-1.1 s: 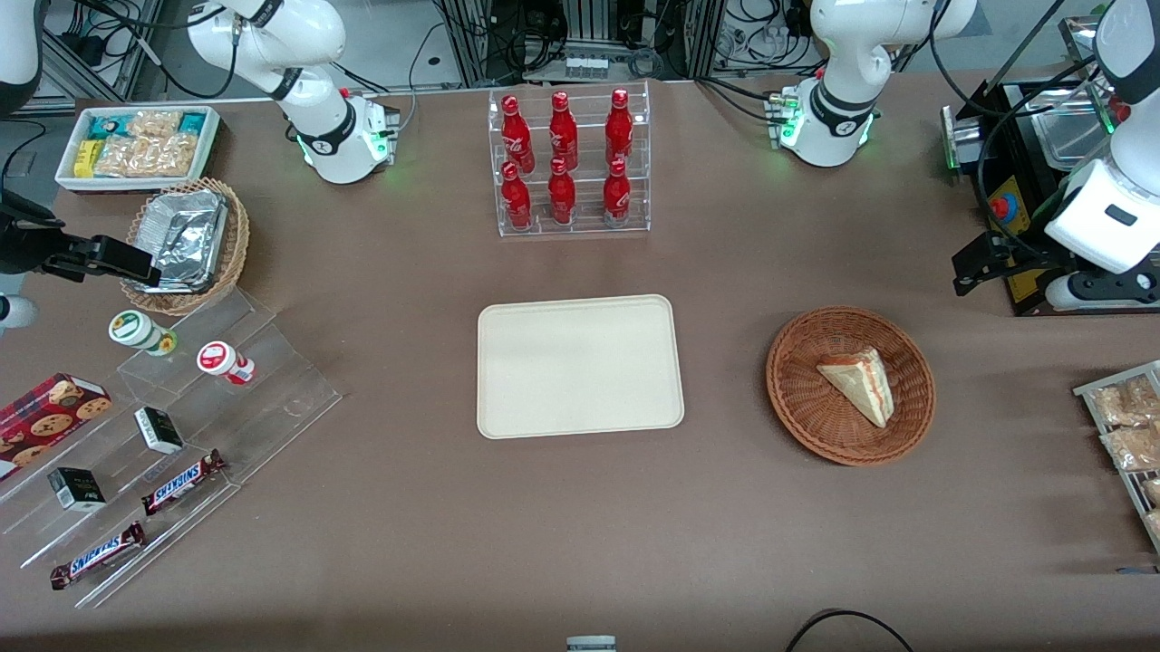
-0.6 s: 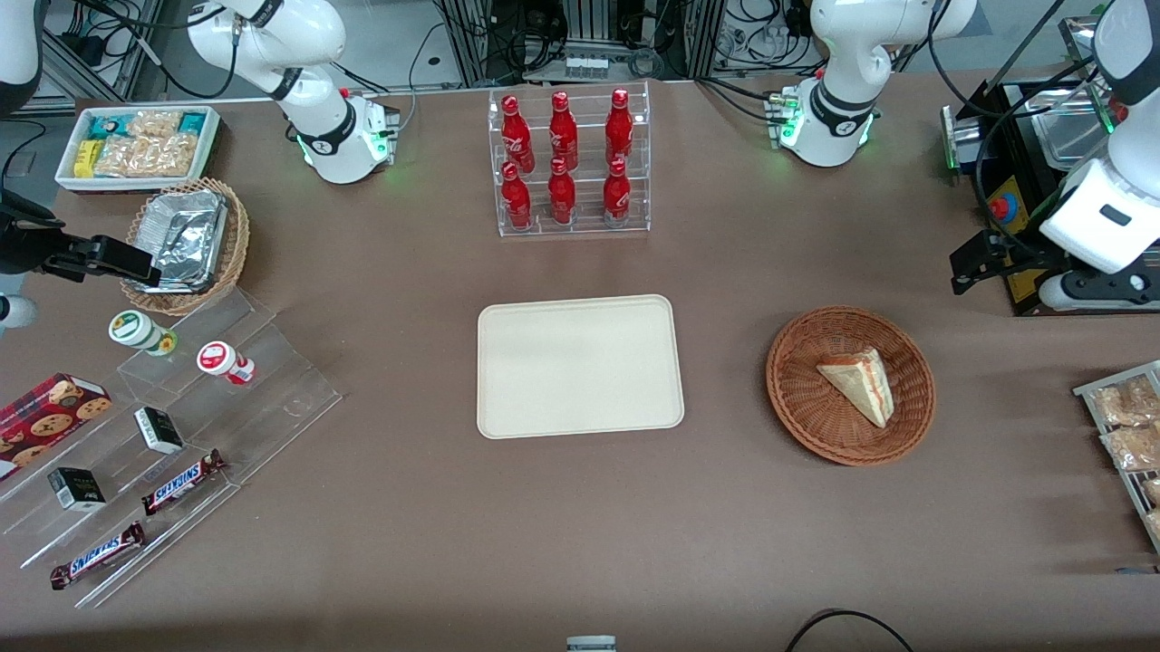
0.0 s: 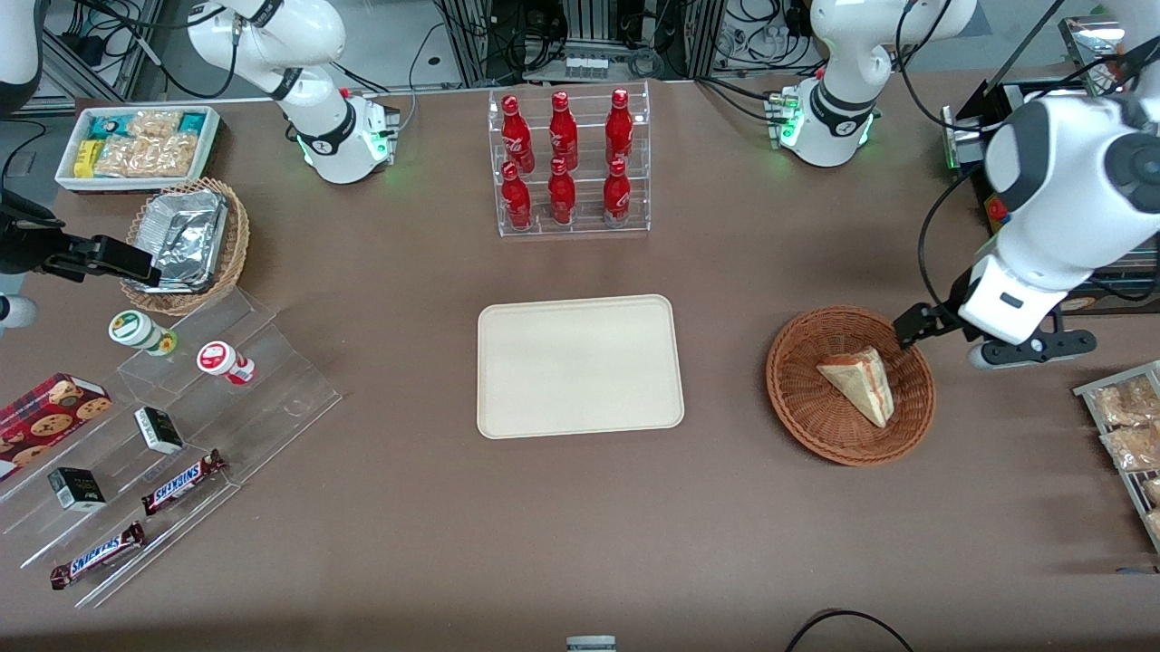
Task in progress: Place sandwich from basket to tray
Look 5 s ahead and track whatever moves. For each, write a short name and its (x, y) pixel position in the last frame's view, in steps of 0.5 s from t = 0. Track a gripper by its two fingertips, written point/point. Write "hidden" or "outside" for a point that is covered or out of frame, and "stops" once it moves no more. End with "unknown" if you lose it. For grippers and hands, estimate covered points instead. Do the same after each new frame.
triangular sandwich: (861, 384) (861, 384) (861, 384) (861, 384) (856, 381) (852, 379) (832, 375) (716, 361) (616, 358) (585, 357) (578, 355)
gripper: (903, 343)/(964, 335) (875, 351)/(920, 329) (863, 370)/(902, 343) (854, 373)/(891, 347) (848, 381)/(875, 358) (862, 375)/(874, 366) (829, 357)/(839, 353) (710, 332)/(721, 330) (607, 328)/(617, 328) (572, 334)/(581, 334) (571, 335)/(579, 335)

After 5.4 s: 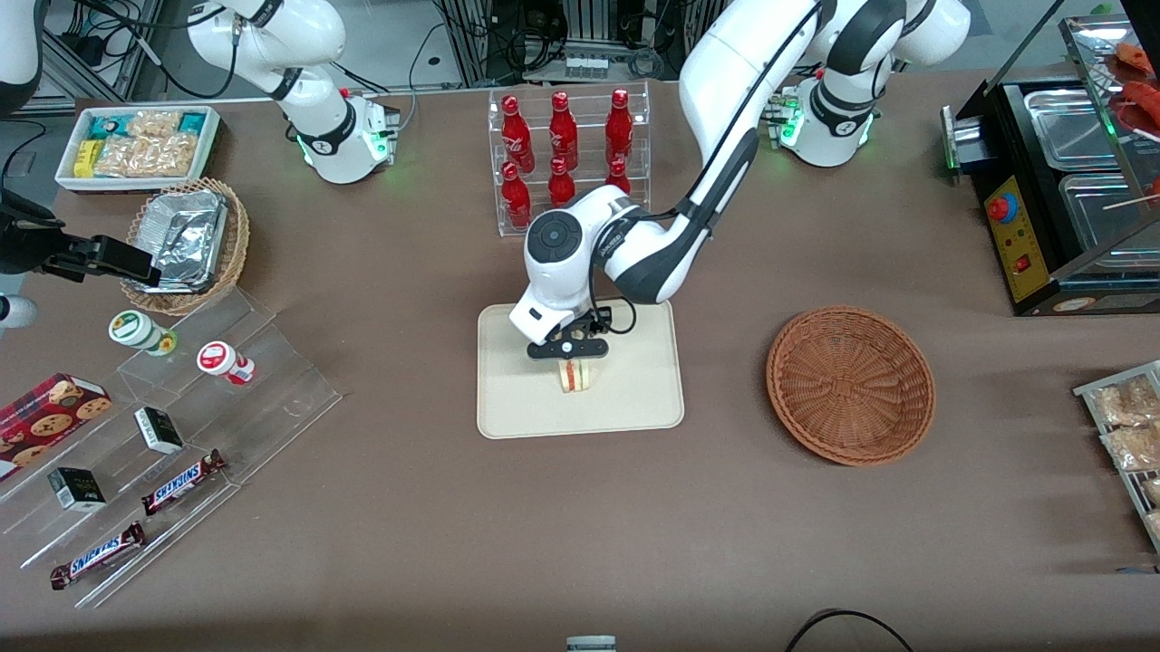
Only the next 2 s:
gripper: (555, 339)/(589, 337) (595, 340)/(651, 328) (702, 314)/(764, 300) (854, 282)/(923, 278) (951, 266)/(1025, 268)

